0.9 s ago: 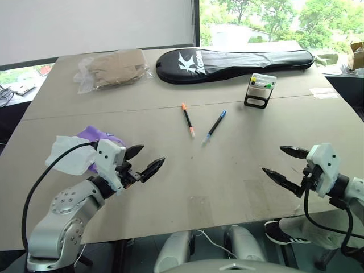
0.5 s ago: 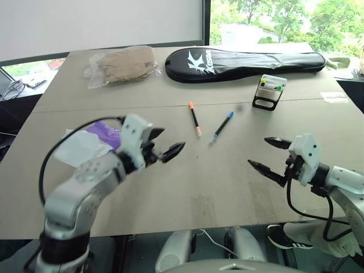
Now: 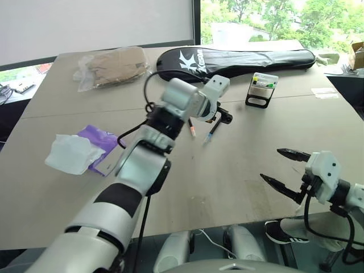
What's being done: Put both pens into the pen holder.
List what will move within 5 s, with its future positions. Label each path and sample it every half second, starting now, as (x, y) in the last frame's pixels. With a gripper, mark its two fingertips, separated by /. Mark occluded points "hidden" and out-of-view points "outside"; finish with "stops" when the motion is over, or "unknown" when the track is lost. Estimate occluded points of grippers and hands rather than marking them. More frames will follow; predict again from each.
black pen with blue cap: (216, 126) (218, 127) (228, 129) (244, 119) (271, 92) (276, 79) (265, 86) (264, 89) (272, 91) (272, 92) (267, 90)
black pen with orange cap: (189, 119) hidden (189, 119) (189, 119) hidden (185, 120) (185, 120) (188, 120) (192, 119) (190, 115) (200, 97)
left gripper: (209, 106)/(225, 114) (209, 121)/(221, 128) (226, 124)/(231, 130) (227, 119)/(233, 127) (209, 102)/(223, 116) (202, 94)/(220, 106) (197, 93)/(216, 103) (179, 109)/(198, 111) (184, 118)/(197, 116) (189, 114)/(193, 115) (200, 93)/(204, 96)
right gripper: (260, 174)/(276, 150) (260, 167)/(283, 145) (236, 134)/(255, 127) (240, 106)/(249, 107) (269, 78)/(276, 78) (271, 63)/(282, 63) (254, 64)/(274, 66) (256, 127)/(271, 105) (259, 147)/(273, 119) (255, 139)/(272, 114) (239, 114)/(256, 98)

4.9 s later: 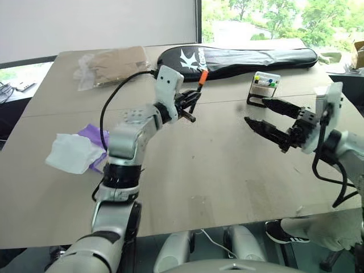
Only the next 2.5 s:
black pen with orange cap: (197, 95) (211, 107) (241, 87) (270, 67) (271, 68) (259, 86)
left gripper: (197, 91)/(201, 94) (214, 102)/(216, 107) (210, 100)/(218, 108) (207, 97)/(220, 109) (207, 95)/(223, 108) (208, 95)/(224, 108)
right gripper: (245, 118)/(262, 100) (219, 97)/(233, 91) (240, 72)/(252, 68) (262, 48)/(270, 45) (261, 46)/(271, 45) (248, 58)/(270, 59)

